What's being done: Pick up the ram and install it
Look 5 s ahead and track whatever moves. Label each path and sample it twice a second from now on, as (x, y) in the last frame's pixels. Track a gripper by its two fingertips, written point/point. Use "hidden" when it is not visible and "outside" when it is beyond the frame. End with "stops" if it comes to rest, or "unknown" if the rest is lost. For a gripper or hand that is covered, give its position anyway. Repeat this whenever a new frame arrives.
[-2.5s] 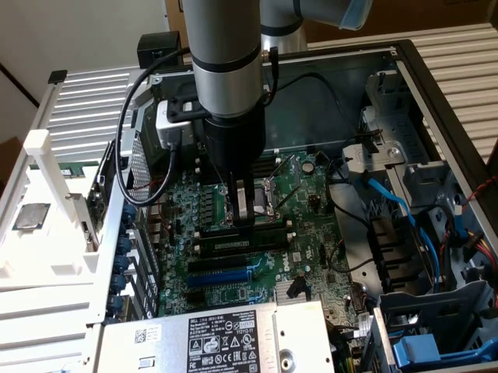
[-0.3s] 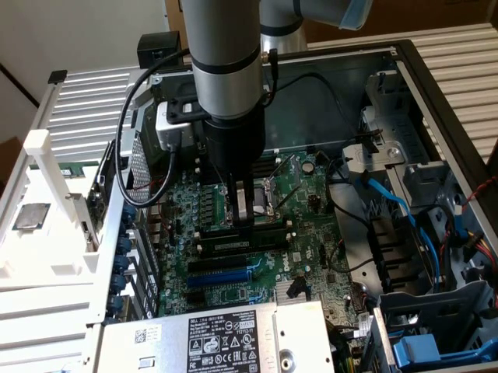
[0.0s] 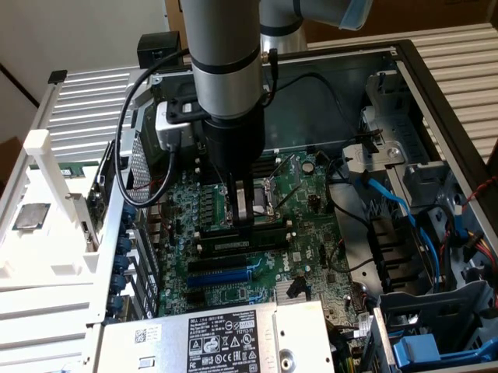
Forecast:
black robot gripper: (246, 238)/(245, 235) (245, 228)/(244, 225) (244, 224)/(244, 221) (244, 224)/(244, 221) (244, 224)/(244, 221) (243, 225)/(244, 222) stops

